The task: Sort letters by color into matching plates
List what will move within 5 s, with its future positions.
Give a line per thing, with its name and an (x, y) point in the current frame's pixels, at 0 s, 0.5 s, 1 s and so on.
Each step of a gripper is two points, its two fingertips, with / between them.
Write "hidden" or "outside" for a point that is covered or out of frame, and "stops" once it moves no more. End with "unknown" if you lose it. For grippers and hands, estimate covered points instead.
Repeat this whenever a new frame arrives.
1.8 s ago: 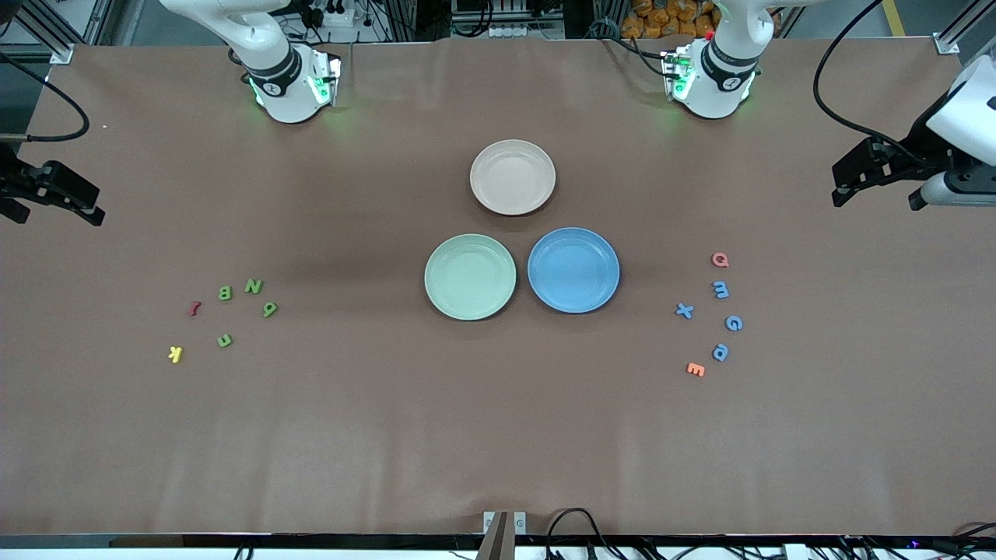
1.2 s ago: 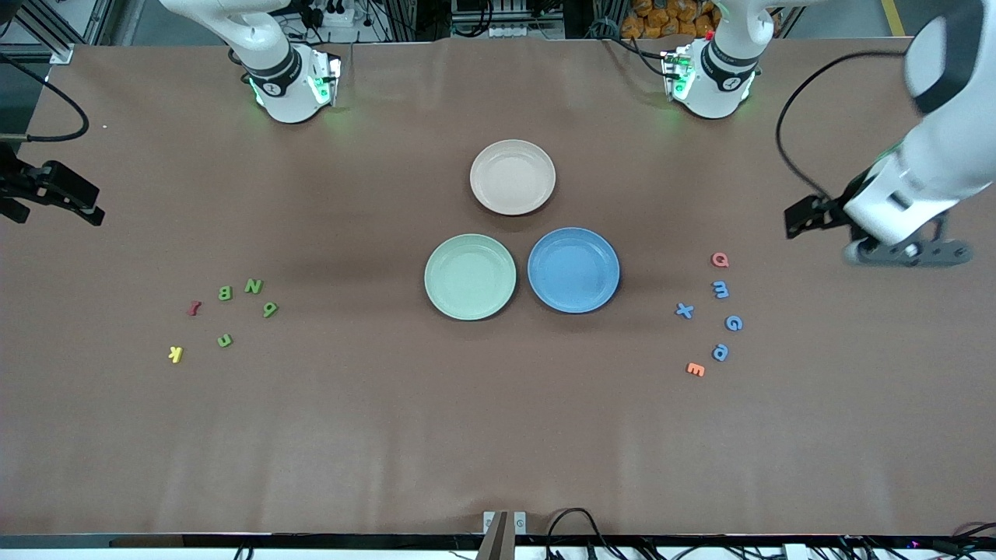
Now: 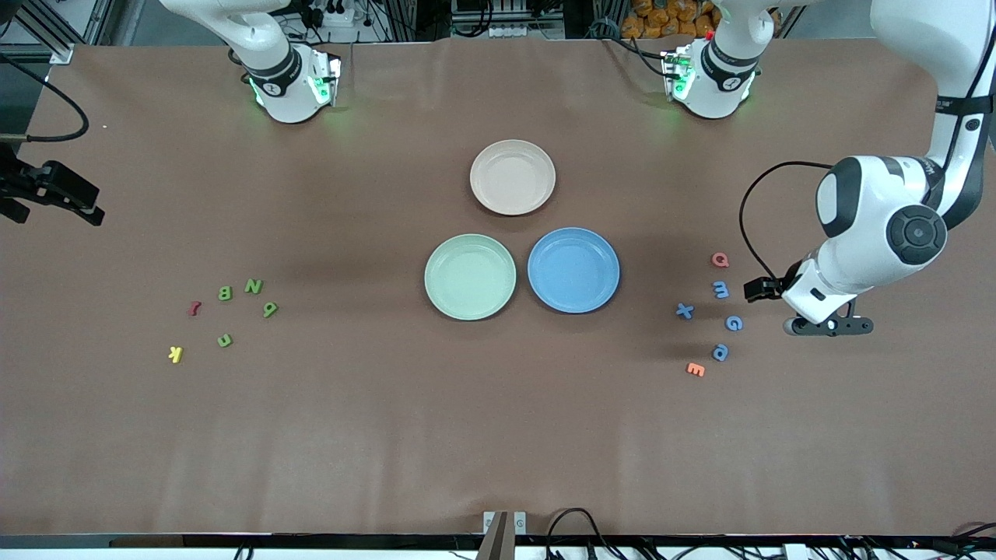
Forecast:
blue letter G: (733, 324) (733, 324) (733, 324) (733, 324) (733, 324) (733, 324) (734, 325) (729, 329) (711, 336) hidden hidden
robot's left gripper: (751, 299)/(797, 298) (751, 309)/(795, 302) (732, 320)/(774, 315) (723, 323)/(765, 324) (720, 319)/(761, 323) (723, 320)/(756, 323) (731, 323)/(747, 324) (732, 326)/(747, 327) (687, 332)/(702, 330) (642, 321)/(657, 318) (599, 303)/(613, 299)

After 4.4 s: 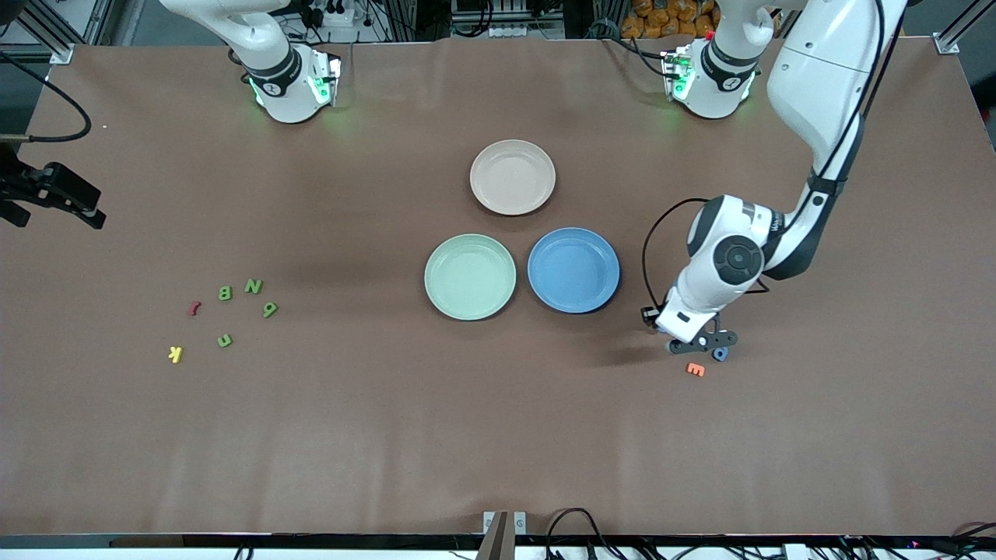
robot's left gripper: (654, 324)/(668, 322) (608, 307)/(622, 304) (584, 296)/(598, 292) (598, 304)/(613, 299) (578, 277)/(593, 272) (561, 262)/(575, 258) (550, 256)/(569, 250) (558, 274)/(595, 259) (609, 305)/(647, 289) (630, 314)/(670, 299) (644, 317)/(685, 303)

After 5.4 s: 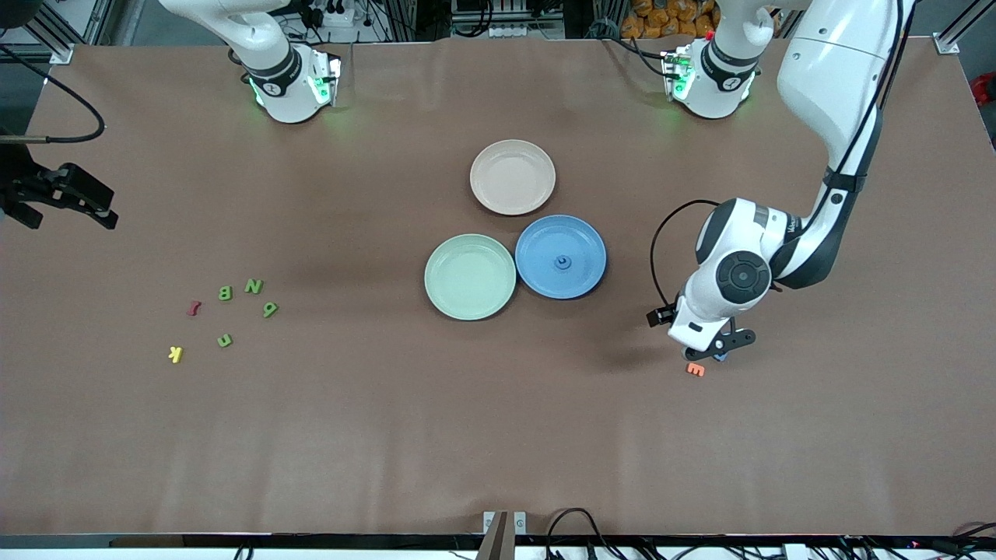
robot's left gripper: (659, 320)/(699, 307) (661, 316)/(701, 304) (669, 317)/(709, 306) (689, 320)/(731, 312) (719, 336)/(763, 336) (724, 332)/(767, 346) (705, 331)/(746, 352) (716, 340)/(753, 367) (706, 339)/(742, 363) (703, 340)/(738, 365) (706, 350)/(730, 366)

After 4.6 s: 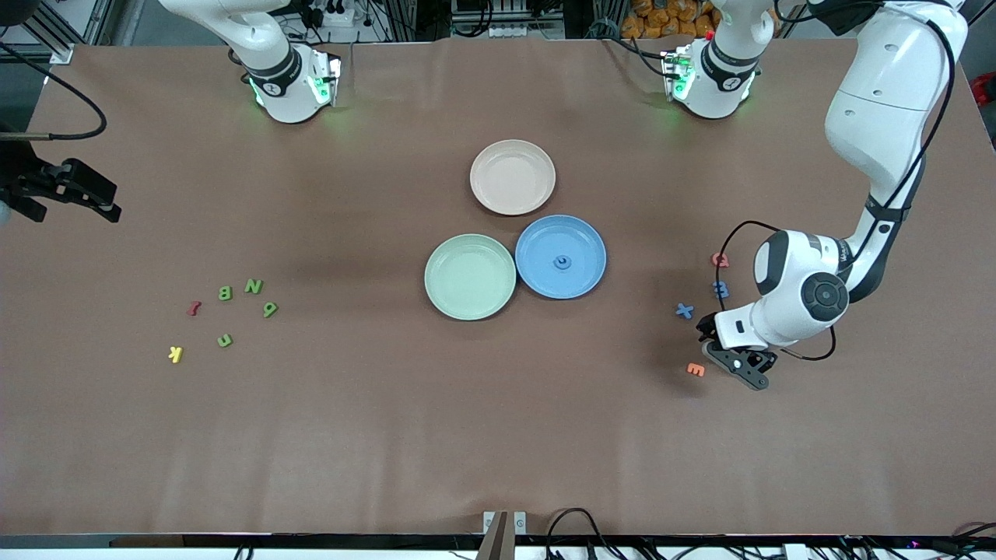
robot's left gripper: (703, 340)/(738, 365) (708, 351)/(729, 366) (714, 357)/(724, 364) (708, 359)/(719, 366) (679, 353)/(691, 358) (644, 341)/(656, 345) (642, 338)/(654, 342) (624, 315)/(637, 319) (588, 277)/(600, 280) (565, 254)/(579, 257) (579, 279)/(618, 279)
robot's right gripper: (48, 216)/(116, 216) (48, 216)/(116, 216) (48, 216)/(116, 216) (49, 216)/(117, 217) (51, 217)/(119, 217) (53, 220)/(121, 220) (54, 221)/(121, 221) (48, 220)/(115, 221) (63, 243)/(124, 246) (96, 294)/(146, 299) (154, 290)/(198, 295)

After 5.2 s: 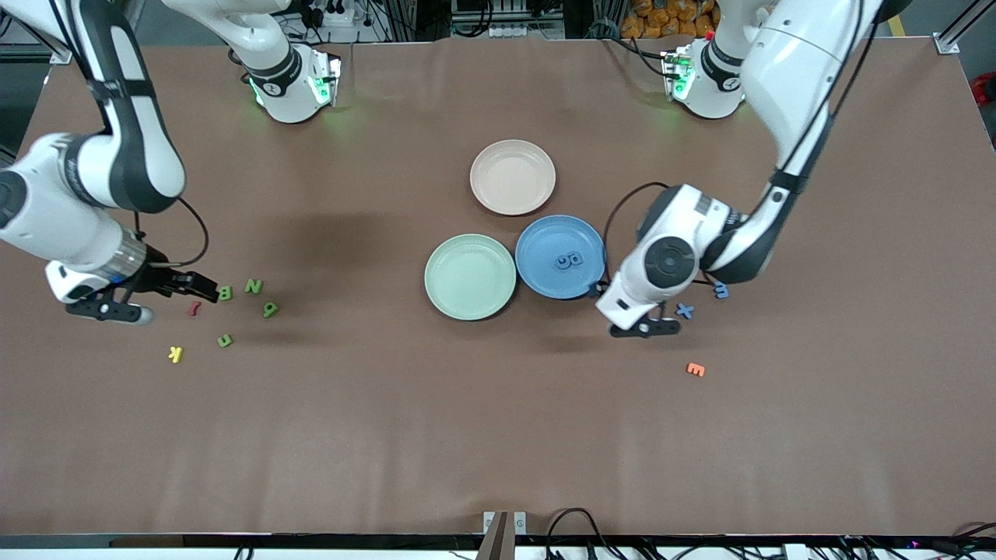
blue letter X: (685, 311) hidden hidden hidden hidden hidden hidden hidden (644, 311) hidden hidden
robot's left gripper: (603, 295)/(645, 292) (639, 304)/(682, 305) (663, 304)/(705, 312) (666, 299)/(706, 311) (670, 298)/(709, 311) (675, 305)/(695, 310) (677, 307)/(692, 310) (666, 311)/(682, 313) (636, 304)/(652, 304) (610, 292)/(626, 292) (578, 274)/(593, 272)
robot's right gripper: (172, 293)/(214, 298) (197, 297)/(236, 303) (214, 293)/(252, 298) (229, 289)/(265, 295) (240, 283)/(277, 288) (242, 278)/(277, 284) (244, 280)/(274, 284) (243, 281)/(266, 285) (243, 282)/(261, 284) stops

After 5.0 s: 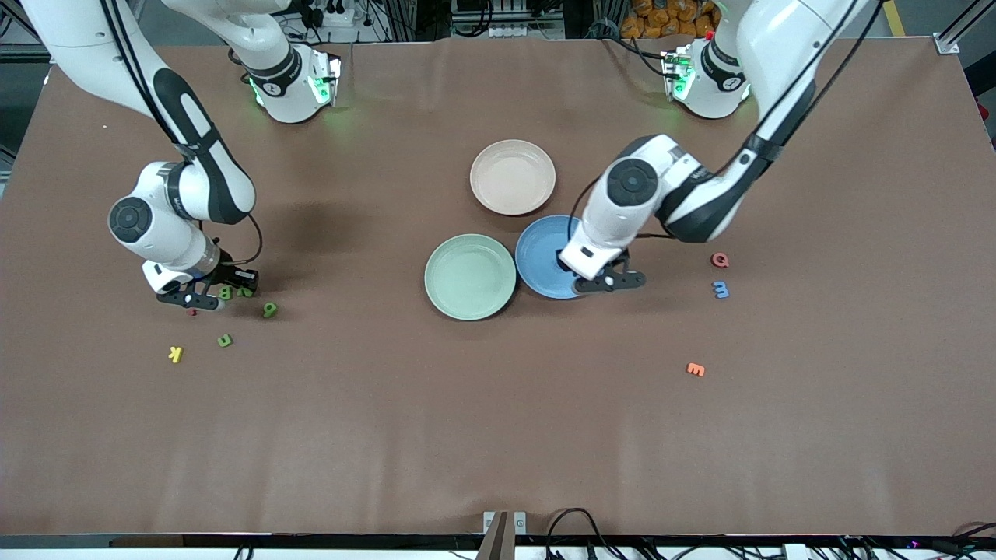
green letter N: (244, 291) (239, 292) (260, 298) (341, 280) (421, 262) (462, 264) (461, 271) stops
robot's left gripper: (576, 273)/(592, 271) (542, 247)/(557, 245) (534, 243)/(556, 241) (543, 250)/(583, 244) (630, 295)/(671, 287) (693, 298)/(734, 289) (698, 287)/(737, 281) stops
robot's right gripper: (240, 285)/(254, 287) (233, 286)/(247, 288) (253, 291)/(267, 292) (332, 279)/(346, 279) (409, 260)/(423, 260) (448, 261)/(463, 262) (444, 261)/(471, 266) (397, 280)/(437, 288) (302, 311)/(342, 322) (237, 319)/(274, 330) (226, 316)/(262, 326)

